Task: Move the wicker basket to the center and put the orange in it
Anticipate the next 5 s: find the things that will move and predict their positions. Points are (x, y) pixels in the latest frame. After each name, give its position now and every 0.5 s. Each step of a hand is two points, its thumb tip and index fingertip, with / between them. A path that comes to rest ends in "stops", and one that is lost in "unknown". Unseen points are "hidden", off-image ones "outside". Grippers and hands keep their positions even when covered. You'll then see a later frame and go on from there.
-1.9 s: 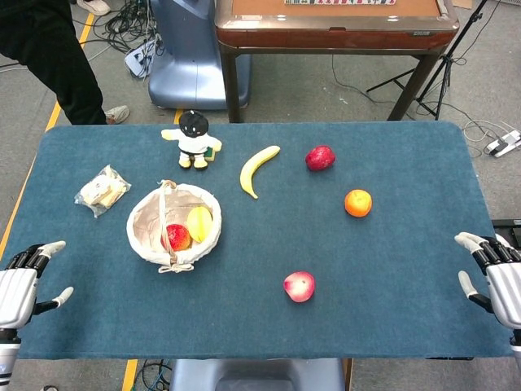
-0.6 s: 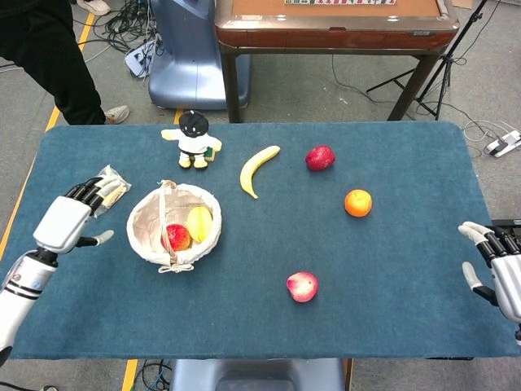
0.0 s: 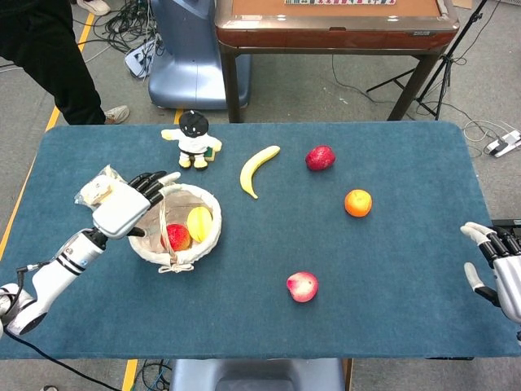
cloth-lined wicker basket: (174, 225) (174, 225) (174, 225) (171, 225) (169, 222) (174, 214) (209, 219) (245, 227) (258, 221) stops
red-yellow pomegranate: (176, 238) (176, 238) (176, 238) (174, 238) (172, 237) (177, 229) (211, 234) (247, 241) (261, 235) stops
yellow starfruit: (199, 224) (199, 224) (199, 224) (197, 222) (193, 216) (198, 207) (231, 211) (265, 218) (275, 212) (267, 206) (266, 205)
left robot hand: (151, 232)/(179, 174) (166, 234)/(193, 198) (162, 235)/(184, 208) (162, 235)/(181, 213) (167, 229)/(184, 209) (178, 215)/(192, 193) (217, 217)/(228, 200) (254, 222)/(264, 209) (266, 216)/(277, 201) (271, 216)/(293, 183) (251, 218)/(277, 170)
right robot hand: (467, 264)/(461, 228) (471, 264)/(467, 228) (472, 264)/(467, 228) (472, 264)/(467, 228) (472, 263)/(467, 228) (472, 264)/(468, 228) (476, 267)/(472, 231) (481, 270)/(477, 233) (486, 270)/(482, 233) (487, 269)/(484, 233) (482, 268)/(478, 232)

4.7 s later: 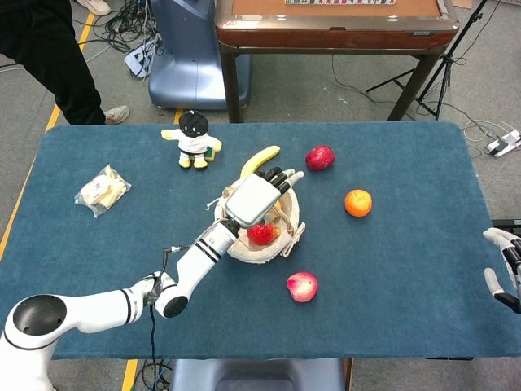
orange: (358, 203) (358, 203) (358, 203) (358, 203) (358, 203) (358, 203) (358, 203) (356, 203) (347, 201) (311, 190) (276, 205)
left robot hand: (274, 218)/(303, 173) (235, 218)/(260, 168) (157, 223)/(166, 169) (92, 237)/(87, 181) (65, 260)/(56, 204) (55, 273)/(43, 217) (51, 280)/(38, 224) (45, 284)/(29, 229) (42, 284)/(24, 229) (42, 284)/(24, 229) (37, 286)/(18, 230)
right robot hand: (487, 269)/(484, 233) (479, 267)/(474, 231) (461, 264)/(452, 228) (436, 260)/(424, 223) (400, 251)/(382, 208) (383, 236)/(364, 194) (379, 223)/(363, 182) (366, 220)/(353, 181) (350, 215)/(338, 186) (315, 206)/(301, 173) (291, 205)/(273, 165)

